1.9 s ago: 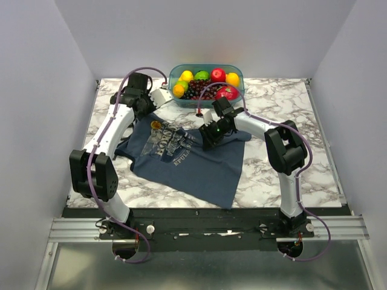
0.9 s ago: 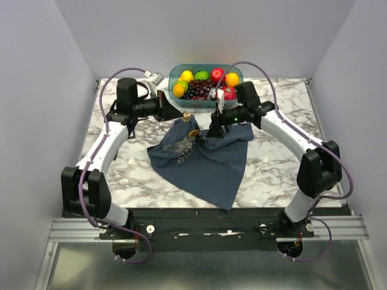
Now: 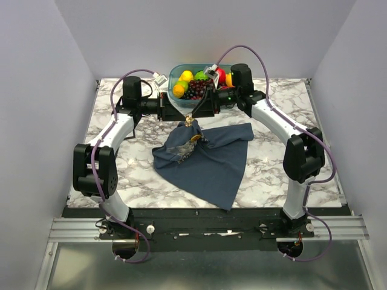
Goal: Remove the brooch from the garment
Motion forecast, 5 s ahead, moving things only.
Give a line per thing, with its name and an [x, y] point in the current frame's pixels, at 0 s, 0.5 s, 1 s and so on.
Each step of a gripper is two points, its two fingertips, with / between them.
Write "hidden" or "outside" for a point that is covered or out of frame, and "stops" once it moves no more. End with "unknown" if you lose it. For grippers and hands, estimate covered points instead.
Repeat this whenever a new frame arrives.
robot's left gripper: [186, 118]/[186, 118] [186, 118]/[186, 118] [186, 118]/[186, 118] [184, 121]/[185, 121] [186, 115]/[189, 115] [188, 115]/[191, 115] [190, 115]/[190, 115] [187, 114]/[190, 113] [177, 112]/[181, 114] [180, 115]/[183, 115] [185, 111]/[188, 111]

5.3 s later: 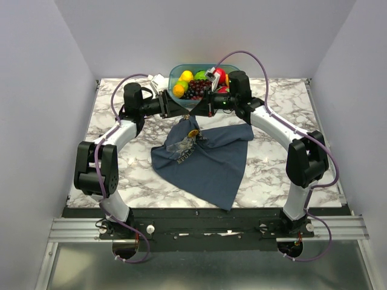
round amber brooch: [193, 133] [193, 133] [194, 134] [194, 135] [193, 137] [192, 137] [192, 137] [193, 134] [191, 136] [180, 142] [170, 134]
robot's left gripper: [187, 112]/[189, 112] [187, 113]/[189, 112] [187, 113]/[188, 113] [188, 115]/[188, 114] [179, 116]/[180, 115] [176, 114]/[178, 112] [180, 114]/[182, 115] [185, 116]/[185, 116] [190, 115]/[190, 115] [170, 121]/[170, 121] [155, 102]/[155, 102]
robot's right gripper: [190, 113]/[190, 113] [190, 113]/[190, 113] [190, 113]/[190, 113] [191, 115]/[191, 115] [188, 117]/[188, 117] [188, 117]/[188, 117] [188, 116]/[188, 116] [188, 116]/[188, 116] [201, 105]/[205, 103] [211, 101]/[216, 99] [212, 109]/[218, 105]

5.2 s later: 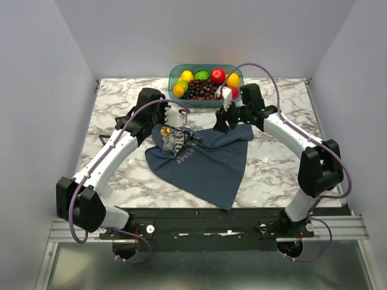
gold ornate brooch: hidden hidden [189, 104] [191, 96] [192, 97] [194, 98] [194, 98] [195, 97] [194, 96] stops
robot's left gripper: [152, 105]/[152, 105] [169, 99]/[169, 99] [187, 101]/[187, 101] [188, 93]/[188, 93] [190, 93]/[190, 93] [192, 95]/[192, 95] [194, 97]/[194, 97] [195, 98]/[195, 98] [193, 96]/[193, 96] [188, 89]/[188, 89] [189, 91]/[189, 91]
robot's right gripper: [214, 128]/[220, 120] [209, 118]/[213, 107] [202, 100]/[204, 91] [197, 107]/[200, 97] [197, 106]/[198, 96] [195, 103]/[196, 94] [193, 101]/[195, 93] [192, 103]/[193, 96] [196, 97]/[196, 88] [200, 90]/[203, 84] [195, 92]/[197, 92]

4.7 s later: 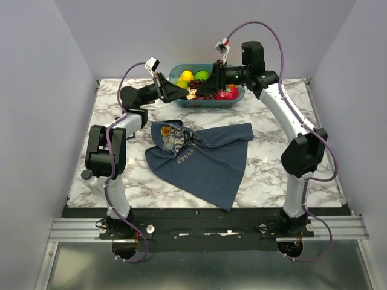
robot's right gripper: [197, 91]/[200, 89] [195, 92]/[196, 91] [195, 93]/[195, 93] [195, 95]/[195, 95] [195, 96]/[196, 96] [195, 97]/[195, 96] [194, 97]/[195, 97] [197, 93]/[198, 93] [201, 91]/[202, 90] [204, 101]/[206, 98] [198, 106]/[199, 101]

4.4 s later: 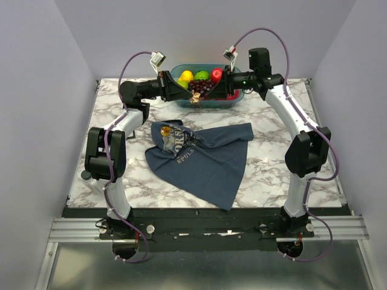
robot's left gripper: [192, 94]/[192, 94] [192, 94]/[192, 94] [195, 94]/[195, 94] [196, 95]/[196, 95] [196, 95]/[196, 95] [196, 95]/[196, 95] [196, 96]/[196, 96] [197, 96]/[197, 96] [197, 97]/[197, 97] [197, 97]/[197, 97] [197, 102]/[197, 102]
robot's right gripper: [206, 97]/[209, 94] [198, 106]/[199, 101] [198, 104]/[199, 99] [196, 101]/[198, 97] [199, 100]/[199, 97] [200, 99]/[199, 98] [199, 99]/[199, 98] [202, 97]/[201, 96] [202, 97]/[201, 96] [202, 102]/[201, 101] [201, 103]/[200, 103]

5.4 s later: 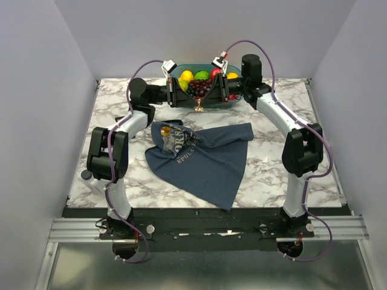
robot's left gripper: [198, 103]/[198, 103] [198, 103]/[198, 103] [198, 103]/[198, 103] [197, 103]/[197, 103] [196, 102]/[196, 102] [196, 101]/[196, 101] [195, 99]/[195, 99] stops
robot's right gripper: [200, 105]/[199, 105] [200, 106]/[199, 106] [203, 103]/[202, 103] [198, 104]/[199, 104] [196, 102]/[199, 101] [199, 98]/[205, 96] [197, 80]/[204, 77] [209, 87]/[211, 87] [201, 94]/[202, 95] [200, 93]/[200, 94] [199, 92]/[200, 91]

